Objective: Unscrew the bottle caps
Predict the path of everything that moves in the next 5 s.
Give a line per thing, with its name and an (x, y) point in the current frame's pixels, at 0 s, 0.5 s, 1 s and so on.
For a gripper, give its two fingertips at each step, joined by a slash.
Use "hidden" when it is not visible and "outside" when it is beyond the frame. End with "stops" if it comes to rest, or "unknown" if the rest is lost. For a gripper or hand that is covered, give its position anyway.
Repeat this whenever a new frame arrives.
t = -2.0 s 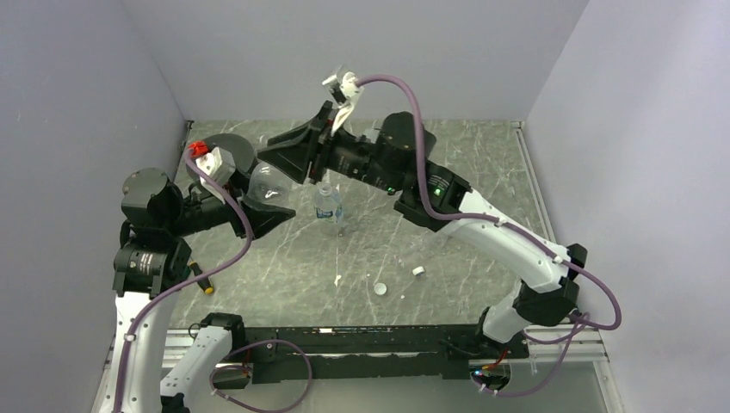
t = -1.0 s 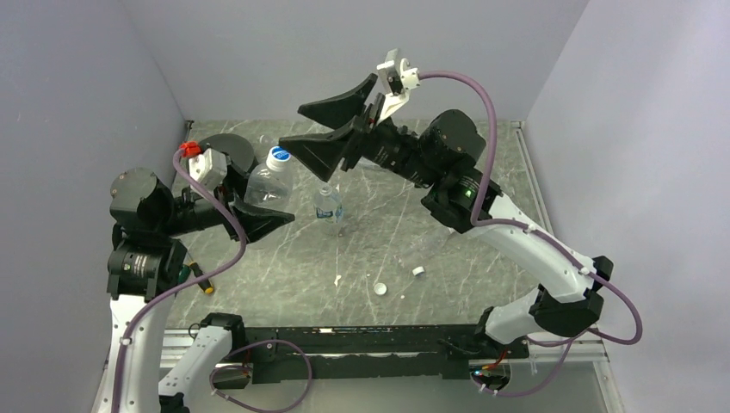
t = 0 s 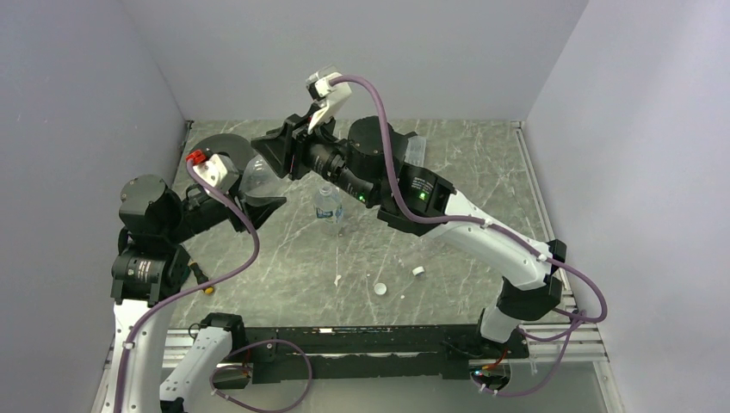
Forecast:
clear plastic bottle: (260, 186) (267, 189) (272, 215) (266, 192) (255, 188) (256, 187) (256, 187) (258, 187) (257, 187) (266, 191) (271, 209)
blue and white bottle cap: (268, 149) (274, 148) (294, 173) (280, 157) (263, 156) (264, 157) (266, 155) (269, 151) (266, 151) (274, 151) (285, 165)
robot's left gripper: (271, 178)/(285, 197) (284, 187)/(293, 206) (297, 212)/(294, 235) (286, 189)/(294, 210) (266, 178)/(282, 199) (264, 178)/(280, 197) (265, 178)/(281, 198) (265, 178)/(281, 198) (265, 178)/(281, 198) (280, 184)/(291, 203) (295, 207)/(294, 231)
robot's right gripper: (254, 139)/(266, 133) (259, 143)/(268, 135) (277, 183)/(274, 166) (270, 148)/(293, 112) (248, 148)/(280, 130) (249, 155)/(272, 144) (256, 146)/(279, 135) (257, 142)/(282, 131) (251, 144)/(262, 138) (254, 143)/(262, 135) (265, 181)/(262, 166)

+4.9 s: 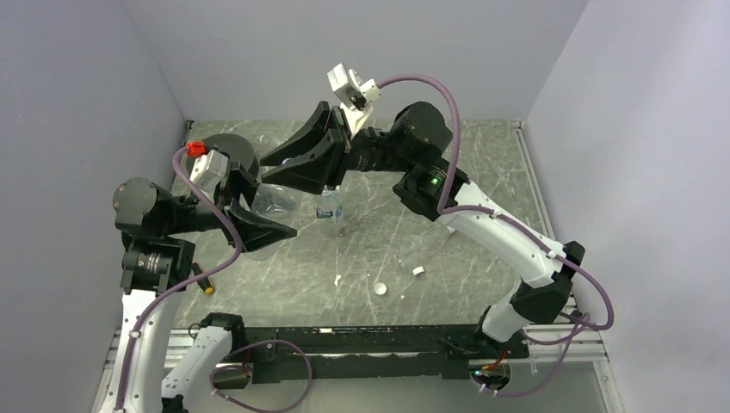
clear plastic bottle: (271, 211) (267, 198) (257, 185) (257, 185) (262, 188) (269, 208) (268, 205) (263, 193) (262, 190) (269, 204) (272, 205)
blue and white bottle cap: (286, 167) (281, 155) (266, 151) (264, 149) (268, 150) (286, 166) (283, 166) (270, 159) (272, 156) (283, 165) (287, 165)
robot's left gripper: (295, 205)/(295, 228) (287, 192)/(294, 215) (270, 176)/(285, 196) (268, 174)/(283, 193) (271, 177)/(285, 197) (296, 205)/(296, 227) (293, 201)/(296, 223) (277, 184)/(289, 205) (273, 180)/(287, 199) (291, 195)/(297, 216) (294, 203)/(298, 224)
robot's right gripper: (263, 175)/(261, 161) (269, 159)/(287, 122) (250, 138)/(289, 117) (247, 140)/(271, 128) (250, 141)/(261, 134) (266, 177)/(266, 163) (269, 173)/(282, 135) (251, 148)/(287, 127) (263, 149)/(275, 143) (262, 166)/(266, 155) (268, 189)/(277, 146)

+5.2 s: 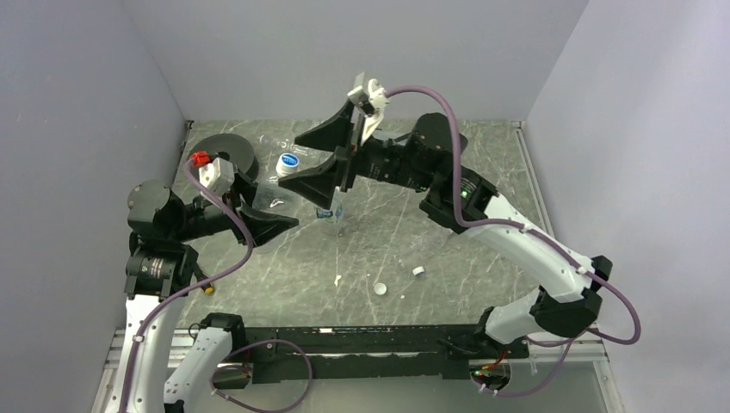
clear plastic bottle: (273, 203) (269, 196) (267, 193) (264, 191) (263, 188) (267, 197) (270, 202) (267, 196) (264, 190) (264, 190) (269, 196)
blue and white bottle cap: (287, 163) (277, 161) (276, 159) (274, 157) (273, 154) (280, 162) (282, 167) (277, 160) (272, 153) hidden hidden
robot's left gripper: (292, 199)/(298, 219) (286, 193)/(296, 213) (279, 186)/(291, 206) (276, 185)/(289, 205) (272, 181)/(286, 199) (279, 186)/(291, 205) (294, 208)/(297, 232) (280, 186)/(291, 205) (273, 180)/(287, 199) (275, 183)/(288, 202) (285, 198)/(294, 219)
robot's right gripper: (278, 179)/(293, 140) (256, 151)/(288, 129) (257, 155)/(274, 147) (262, 152)/(283, 142) (264, 148)/(276, 143) (262, 157)/(271, 148) (273, 189)/(274, 174) (259, 147)/(293, 120) (250, 152)/(275, 138) (263, 139)/(274, 133) (335, 143)/(344, 137)

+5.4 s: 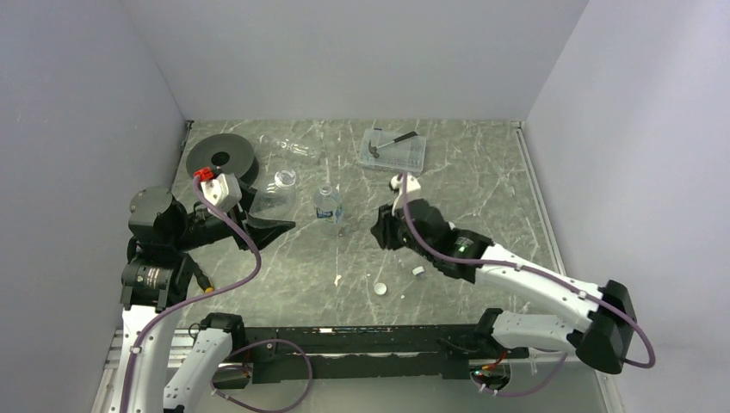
clear plastic bottle: (271, 200) (271, 200) (271, 200) (271, 200) (273, 207) (274, 211) (280, 210) (309, 197) (357, 171) (364, 174) (371, 177)
robot's right gripper: (373, 228)/(382, 225) (363, 257)/(371, 254) (358, 268)/(370, 262) (356, 266)/(378, 256) (329, 201)/(352, 167) (276, 213)/(293, 179) (268, 191)/(274, 179) (302, 168)/(310, 158) (348, 130)/(359, 123) (368, 133)/(378, 130) (365, 145)/(375, 143)

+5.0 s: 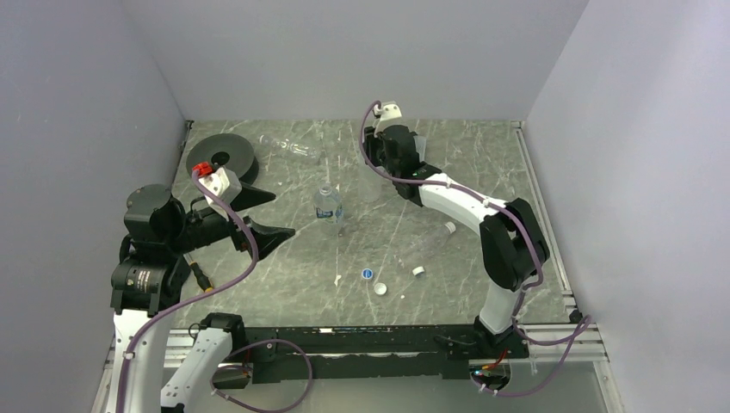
clear plastic bottle: (423, 246) (423, 246) (423, 246) (423, 246) (423, 246) (423, 246) (423, 246) (418, 246) (389, 246) (361, 245) (327, 234)
blue and white bottle cap: (451, 228) (451, 228) (451, 228) (451, 228) (451, 228) (451, 228) (451, 228) hidden hidden (360, 186) (339, 180)
robot's left gripper: (274, 196)/(294, 229) (274, 197)/(293, 232) (274, 197)/(293, 232) (274, 196)/(293, 231) (275, 195)/(294, 230) (276, 199)/(294, 233) (277, 200)/(295, 234) (278, 202)/(295, 235) (280, 201)/(295, 237) (292, 212)/(299, 243) (294, 223)/(297, 254)
robot's right gripper: (365, 145)/(375, 143) (362, 149)/(372, 147) (355, 154)/(376, 148) (350, 149)/(383, 141) (395, 140)/(429, 150) (445, 221)/(471, 242) (439, 221)/(461, 245) (441, 226)/(451, 238) (445, 209)/(451, 218) (399, 183)/(409, 188) (319, 177)/(332, 174)

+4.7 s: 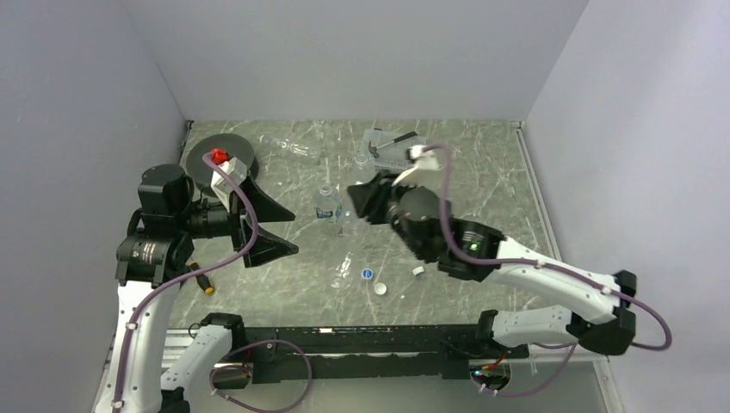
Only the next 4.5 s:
clear plastic bottle: (349, 245) (311, 226) (276, 210) (265, 218) (261, 209) (258, 201) (257, 197) (259, 199) (262, 201) (264, 209)
blue and white bottle cap: (360, 186) (322, 175) (287, 167) (276, 178) (272, 181) (266, 166) (263, 160) (262, 162) (266, 162) (273, 169)
robot's left gripper: (294, 216)/(298, 247) (294, 225)/(297, 256) (291, 216)/(299, 245) (292, 223)/(295, 237) (280, 210)/(287, 224) (276, 200)/(285, 213) (276, 201)/(285, 213) (276, 202)/(285, 214) (287, 205)/(293, 217) (294, 226)/(292, 241)
robot's right gripper: (352, 186)/(364, 186) (309, 160)/(322, 156) (265, 173)/(279, 166) (249, 180)/(279, 163) (274, 147)/(308, 132) (254, 166)/(277, 151) (240, 168)/(258, 157) (246, 159)/(256, 154) (248, 164)/(254, 155) (255, 190)/(254, 175)

